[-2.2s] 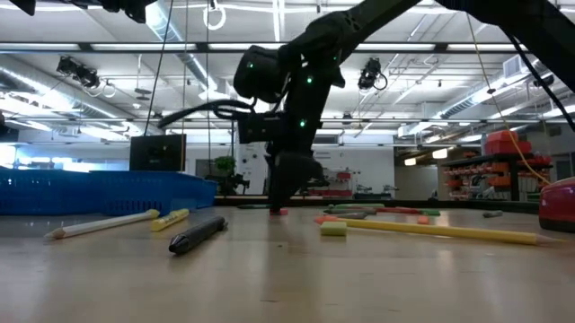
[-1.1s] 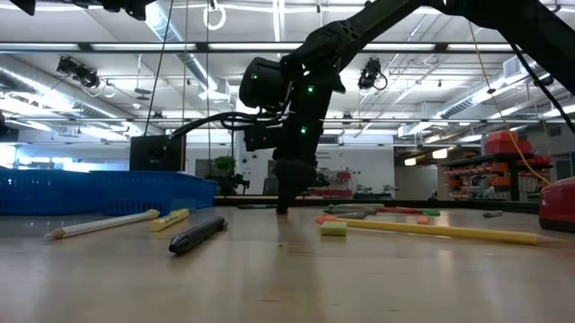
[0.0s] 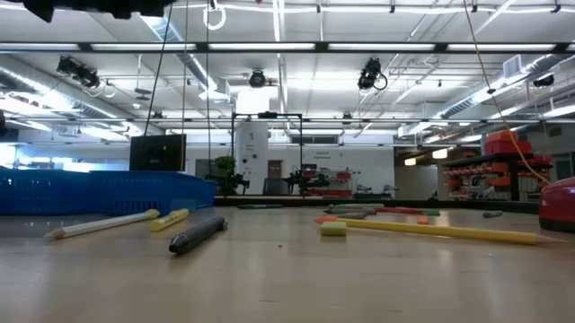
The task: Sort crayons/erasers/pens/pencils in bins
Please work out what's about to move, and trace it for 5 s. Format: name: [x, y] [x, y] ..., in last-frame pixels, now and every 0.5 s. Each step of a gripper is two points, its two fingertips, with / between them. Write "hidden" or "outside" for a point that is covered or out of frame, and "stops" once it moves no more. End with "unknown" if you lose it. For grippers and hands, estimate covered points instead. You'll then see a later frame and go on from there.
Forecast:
red eraser: hidden [243, 30] [243, 37] [243, 39] [226, 55] [209, 71] [195, 95] [194, 142] [191, 162] [187, 163] [186, 167]
robot's left gripper: outside [232, 35]/[216, 35] [249, 44]/[238, 46] [248, 40]/[243, 40] [247, 46]/[246, 46] [216, 73]/[215, 73] [198, 99]/[199, 99] [193, 148]/[194, 148] [193, 161]/[197, 163] [189, 161]/[200, 164] [191, 164]/[201, 165]
robot's right gripper: outside [252, 18]/[252, 18] [250, 23]/[250, 23] [250, 24]/[250, 24] [250, 24]/[250, 25] [290, 59]/[291, 66] [313, 104]/[313, 111] [334, 161]/[334, 165] [316, 152]/[318, 157] stops

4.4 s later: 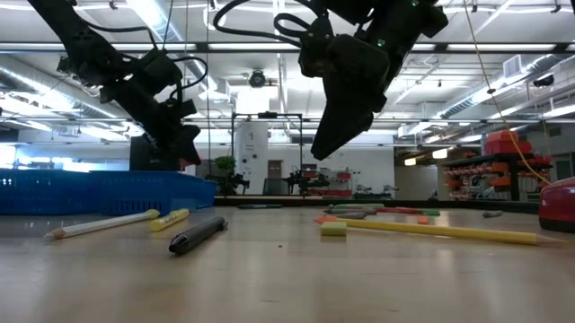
robot's left gripper: [190, 161]/[200, 164] [190, 164]/[201, 165] [188, 168]/[195, 169] [190, 169]/[192, 169] [187, 167]/[194, 170] [187, 173]/[187, 176] [192, 170]/[192, 173] [187, 167]/[183, 176] [192, 164]/[190, 172] [192, 158]/[190, 165] [233, 132]/[231, 138]
robot's right gripper: [316, 152]/[318, 157] [316, 152]/[318, 157] [316, 152]/[318, 157] [316, 152]/[318, 157] [315, 153]/[318, 157] [265, 115]/[269, 115] [263, 110]/[269, 112] [258, 106]/[264, 108] [254, 139]/[260, 140] [258, 138]/[263, 139] [292, 171]/[296, 171]

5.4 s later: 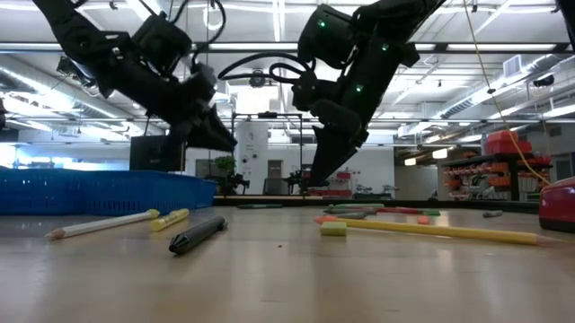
robot's left gripper: [236, 146]/[233, 152] [230, 133]/[230, 140] [215, 123]/[215, 126] [183, 137]/[181, 137] [183, 174]/[177, 175] [187, 175]/[183, 176] [176, 183]/[173, 183] [174, 195]/[171, 195] [172, 195]/[171, 195] [181, 194]/[180, 195] [181, 193]/[176, 195]
robot's right gripper: [313, 183]/[317, 183] [315, 183]/[318, 182] [339, 150]/[338, 152] [395, 114]/[387, 117] [410, 126]/[402, 128] stops

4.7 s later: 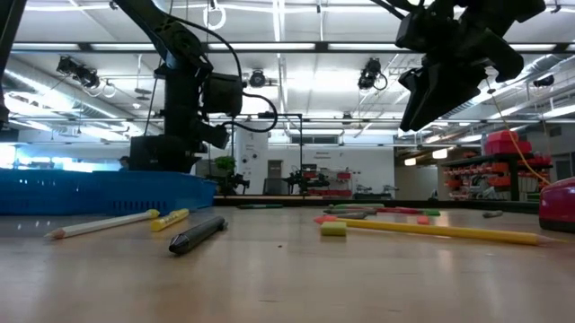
yellow eraser: [333, 229] [333, 229] [333, 229] [333, 229] [333, 229] [333, 228] [333, 228] [333, 228] [333, 228] [330, 228] [324, 148]
robot's left gripper: [180, 194]/[178, 195] [181, 191]/[175, 193] [201, 147]/[197, 147] [241, 104]/[240, 104] [268, 61]/[268, 61] [253, 64]/[254, 64] [248, 44]/[248, 44] stops
robot's right gripper: [412, 128]/[403, 129] [412, 128]/[403, 130] [411, 128]/[404, 130] [420, 93]/[400, 97] [348, 161]/[335, 152] [318, 187]/[312, 177] [335, 215]/[332, 203] [350, 229]/[343, 215] [344, 234]/[337, 219] [337, 247]/[333, 240] [328, 182]/[326, 180]

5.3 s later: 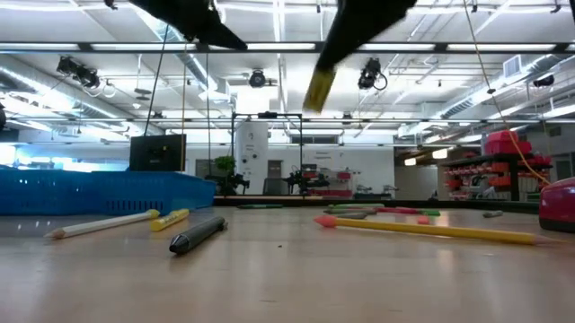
yellow eraser: [319, 89] [328, 45] [335, 14] [332, 31] [326, 27] [323, 25] [323, 25] [324, 31] [314, 52] [291, 82] [244, 116]
robot's left gripper: [246, 49]/[246, 49] [251, 61]/[248, 63] [300, 72]/[288, 85] [314, 24]/[302, 37] [321, 32]/[313, 44] [321, 29]/[317, 36] [320, 31]/[318, 34] [320, 38]/[319, 40] [316, 54]/[315, 57] [283, 82]/[283, 84] [231, 118]/[233, 119]
robot's right gripper: [324, 71]/[324, 71] outside [345, 7]/[345, 7] [337, 14]/[337, 14] [329, 7]/[328, 7] [328, 8]/[328, 8] [328, 8]/[328, 8] [331, 11]/[331, 11] outside/[345, 0] [403, 0]/[401, 8] [440, 132]/[438, 128]

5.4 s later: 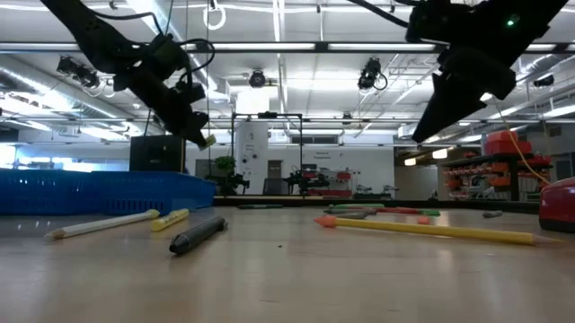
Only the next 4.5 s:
yellow eraser: [207, 143] [196, 159] hidden hidden hidden hidden hidden hidden hidden hidden
gray crayon: [346, 216] [346, 216] [346, 216] [346, 216] [346, 216] [346, 216] [346, 216] [346, 216] [346, 216] [333, 216]
robot's left gripper: [204, 144]/[206, 144] [192, 160]/[194, 160] [187, 169]/[188, 169] [189, 176]/[192, 176] [199, 153]/[205, 153] [237, 124]/[238, 124] [211, 88]/[211, 88] [203, 76]/[204, 76] stops
robot's right gripper: [417, 140]/[418, 136] [410, 138]/[410, 135] [410, 138]/[410, 135] [409, 138]/[410, 135] [366, 91]/[369, 86] [355, 151]/[358, 151] [340, 199]/[335, 195] [349, 205]/[342, 202] [356, 209]/[347, 206] [353, 219]/[345, 214]

